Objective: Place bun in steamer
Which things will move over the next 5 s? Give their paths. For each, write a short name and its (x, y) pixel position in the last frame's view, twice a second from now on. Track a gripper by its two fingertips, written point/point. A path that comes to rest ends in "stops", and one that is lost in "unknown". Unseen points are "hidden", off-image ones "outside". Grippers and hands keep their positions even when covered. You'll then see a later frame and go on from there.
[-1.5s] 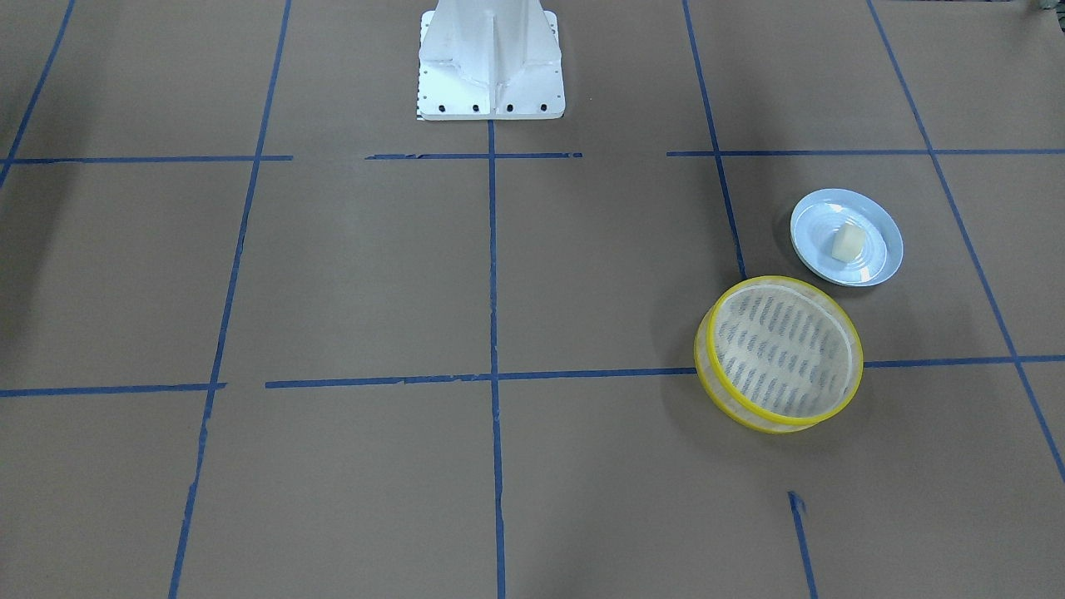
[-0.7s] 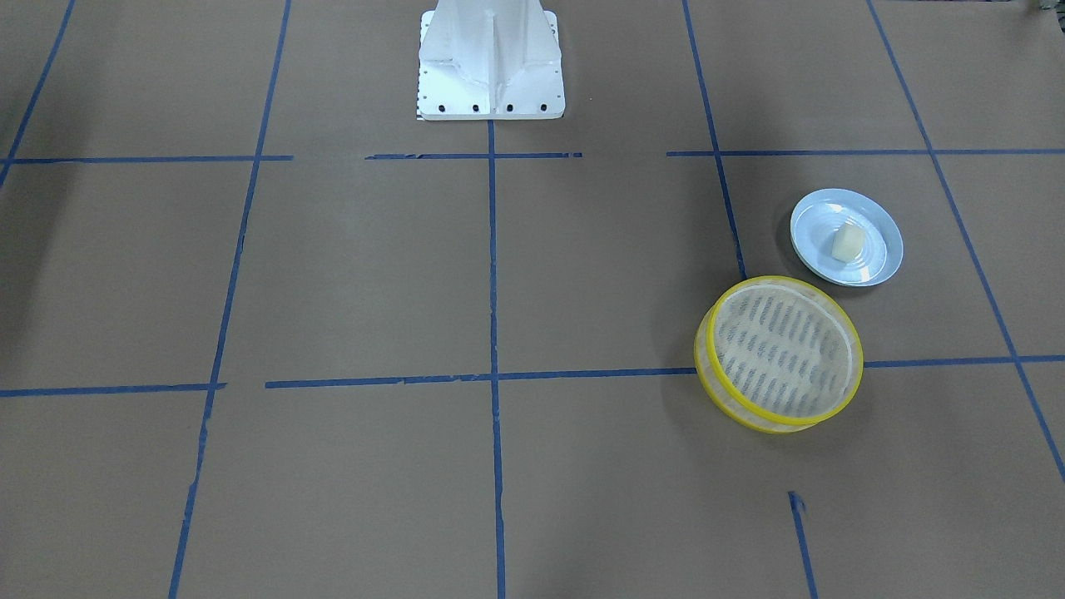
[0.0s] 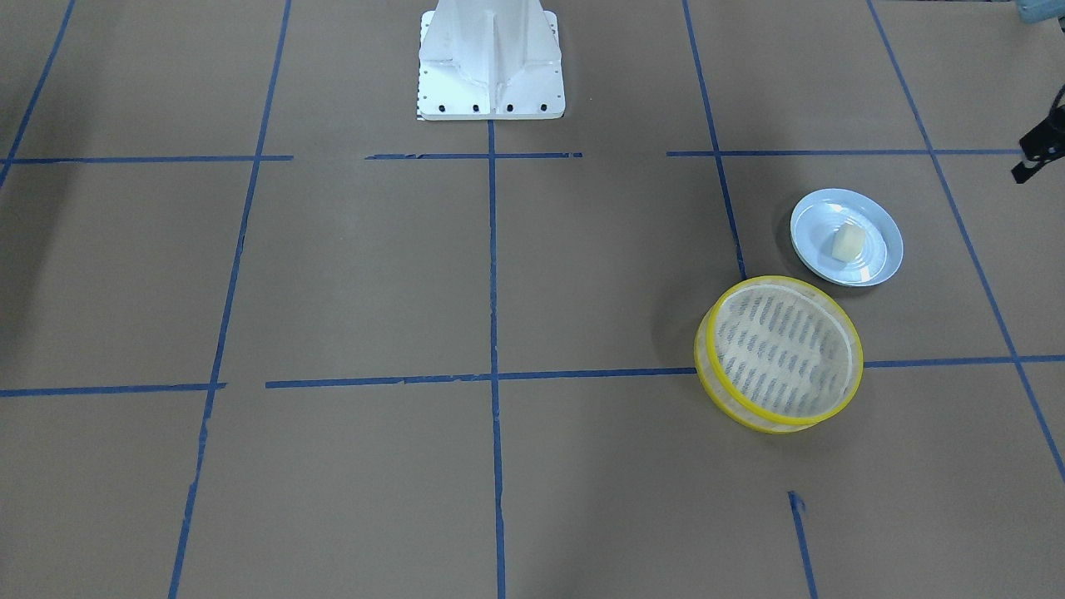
pale cream bun: (847, 243) (847, 243) (847, 243) (847, 243) (847, 243) (847, 243) (847, 243) (855, 237) (869, 227) (883, 217) (889, 237)
robot's left gripper: outside/(1022, 179) (960, 204)/(900, 207) (897, 238)/(844, 242) (883, 244)/(831, 247) (870, 241)/(818, 244) (871, 239)/(819, 239) (868, 240)/(822, 240) (847, 242)/(836, 242) (845, 238)/(837, 237) (877, 212)/(869, 212) (888, 226)/(879, 226)

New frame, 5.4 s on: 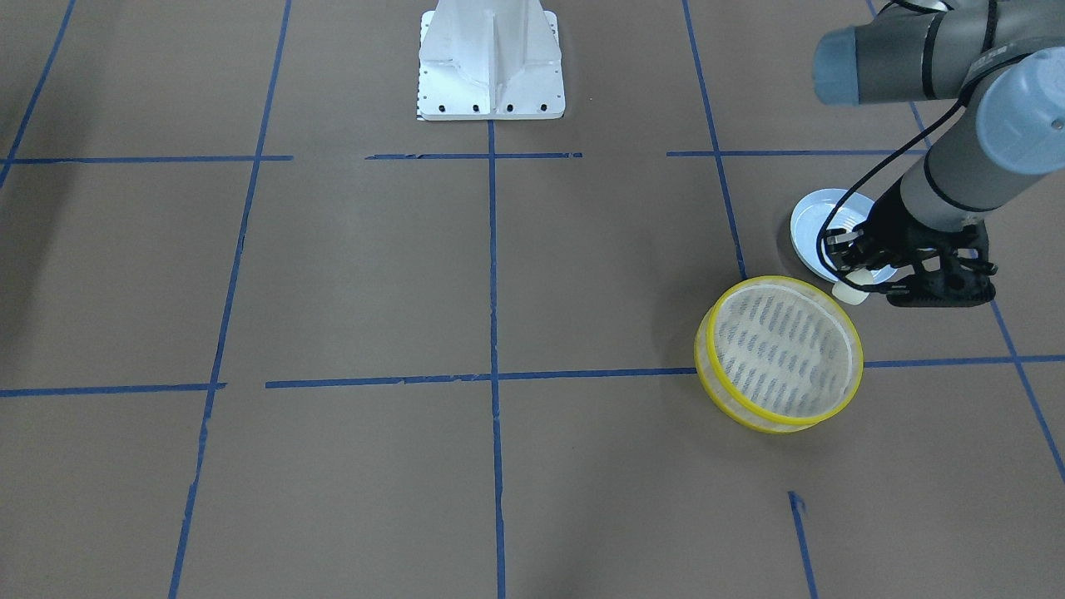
pale cream bun: (852, 286) (813, 326) (795, 341) (784, 350) stops
robot's left gripper: (853, 271)/(844, 271) (809, 320)/(799, 320) (786, 339)/(777, 339) (788, 345)/(773, 345) (802, 347)/(759, 344) (857, 345)/(791, 338) (1052, 321)/(971, 307) outside outside stops

